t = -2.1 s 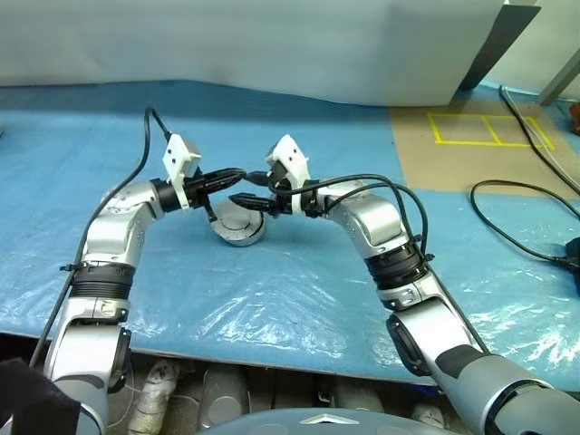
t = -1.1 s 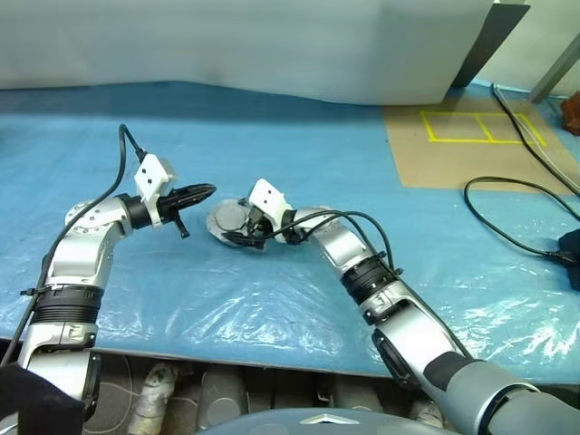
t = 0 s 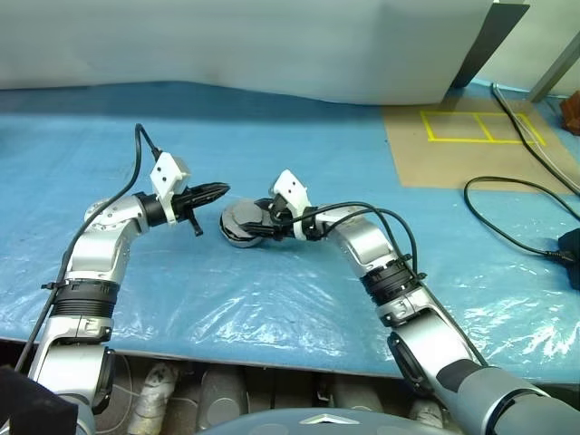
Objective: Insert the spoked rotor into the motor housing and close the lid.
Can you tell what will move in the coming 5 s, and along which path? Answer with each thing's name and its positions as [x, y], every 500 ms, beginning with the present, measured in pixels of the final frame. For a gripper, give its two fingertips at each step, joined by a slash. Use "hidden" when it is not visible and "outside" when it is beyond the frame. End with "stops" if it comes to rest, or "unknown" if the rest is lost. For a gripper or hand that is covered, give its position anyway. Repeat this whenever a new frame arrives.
round silver lid: [246, 217] [236, 215] [232, 215] [232, 213] [233, 213] [237, 214] [239, 214] [239, 214] [237, 214] stops
silver motor housing: [243, 226] [235, 223] [232, 221] [233, 220] [234, 219] [237, 219] [239, 219] [239, 219] [237, 219] stops
left gripper: [229, 186]/[225, 191] [230, 187]/[226, 191] [231, 187]/[226, 191] [231, 187]/[227, 191] [229, 198]/[224, 203] [225, 202]/[221, 207] [228, 204]/[224, 209] [232, 205]/[227, 210] stops
right gripper: [239, 226]/[253, 203] [229, 223]/[245, 200] [224, 221]/[241, 199] [222, 221]/[239, 199] [223, 223]/[239, 198] [227, 223]/[244, 198] [229, 225]/[248, 198] [232, 211]/[254, 186] [264, 226]/[272, 231] [253, 214]/[271, 225] [237, 216]/[255, 226]

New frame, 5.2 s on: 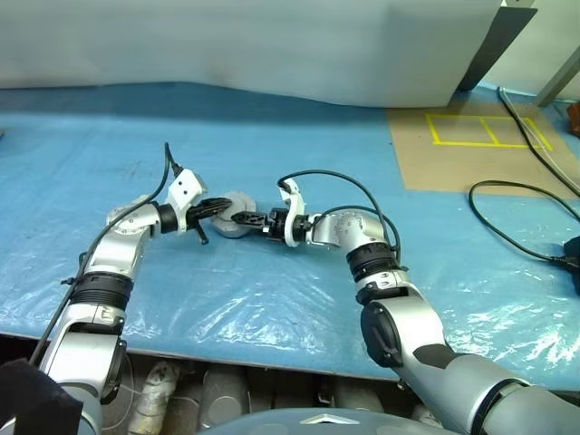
round silver lid: [233, 210] [229, 210] [249, 209] [269, 172] [272, 175] [272, 175] [274, 174] [275, 175] [243, 179] [203, 184] [163, 188]
silver motor housing: [233, 216] [229, 216] [249, 215] [269, 178] [272, 179] [272, 179] [274, 178] [275, 179] [244, 183] [205, 188] [166, 194]
left gripper: [232, 201]/[227, 207] [231, 198]/[226, 203] [223, 175]/[217, 180] [235, 175]/[227, 184] [249, 169]/[242, 180] [271, 169]/[262, 181] [285, 168]/[275, 181] [285, 169]/[277, 179] [251, 170]/[246, 180] [208, 173]/[206, 183] [166, 177]/[167, 185]
right gripper: [231, 217]/[248, 227] [238, 218]/[248, 226] [262, 216]/[267, 225] [285, 185]/[289, 197] [286, 186]/[291, 198] [287, 186]/[292, 198] [287, 186]/[294, 198] [288, 185]/[295, 198] [285, 183]/[290, 196] [281, 181]/[285, 193] [277, 179]/[280, 190]

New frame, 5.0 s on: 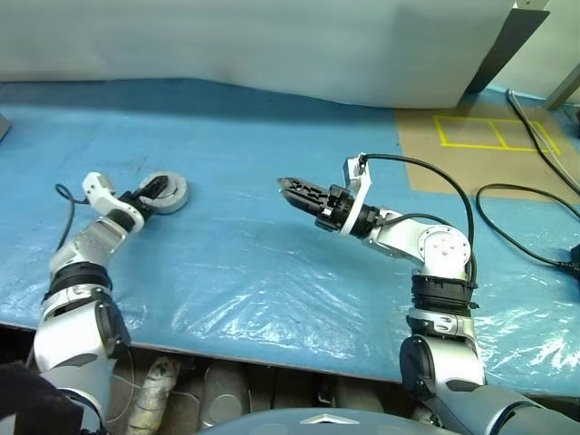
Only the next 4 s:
left gripper: [166, 177]/[167, 185] [175, 173]/[169, 175] [289, 196]/[269, 174] [289, 200]/[267, 176] [282, 194]/[260, 171] [280, 192]/[256, 168] stops
right gripper: [277, 179]/[280, 190] [294, 178]/[301, 184] [319, 185]/[335, 180] [316, 193]/[332, 187] [308, 188]/[324, 182] stops

